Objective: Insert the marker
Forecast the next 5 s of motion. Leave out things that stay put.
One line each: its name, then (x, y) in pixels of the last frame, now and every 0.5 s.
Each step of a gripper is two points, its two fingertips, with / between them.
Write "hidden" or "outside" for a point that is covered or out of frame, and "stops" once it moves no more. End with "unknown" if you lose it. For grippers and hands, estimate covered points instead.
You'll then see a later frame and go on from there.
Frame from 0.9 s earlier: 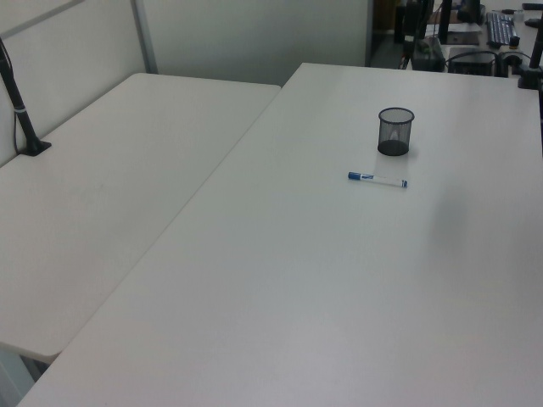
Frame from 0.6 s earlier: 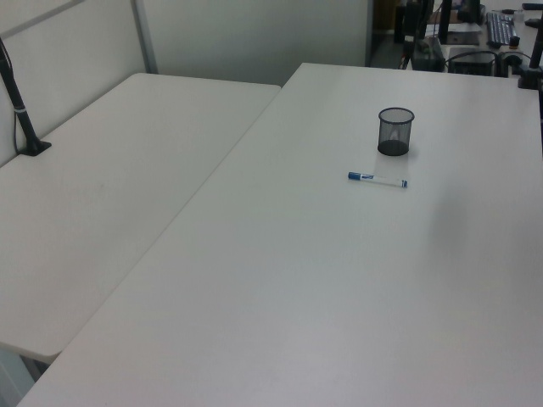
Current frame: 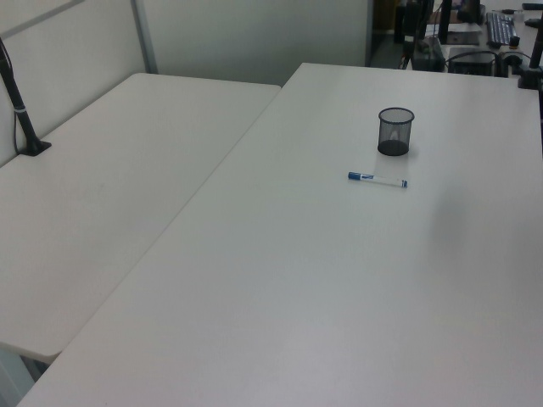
blue and white marker: (378, 180) (378, 180) (378, 180) (378, 180) (378, 180) (376, 179) (371, 148) (375, 93) (384, 80) (383, 94) (381, 104)
gripper: (418, 40)/(408, 53) (416, 44)/(412, 58) (400, 73)/(398, 90) (384, 121)/(376, 141) (370, 159)/(358, 178) (363, 172)/(356, 183) (352, 153)/(349, 156) (361, 74)/(357, 76) (371, 68)/(368, 71) (371, 79)/(368, 82) (367, 92)/(364, 95)

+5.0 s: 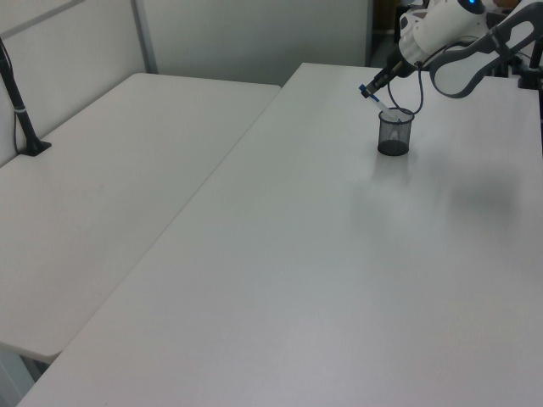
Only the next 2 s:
blue and white marker: (381, 105) (393, 123) stops
gripper: (367, 92)/(364, 95) (373, 83)/(364, 91) (382, 65)/(363, 76) (398, 39)/(375, 50) (421, 35)/(399, 47)

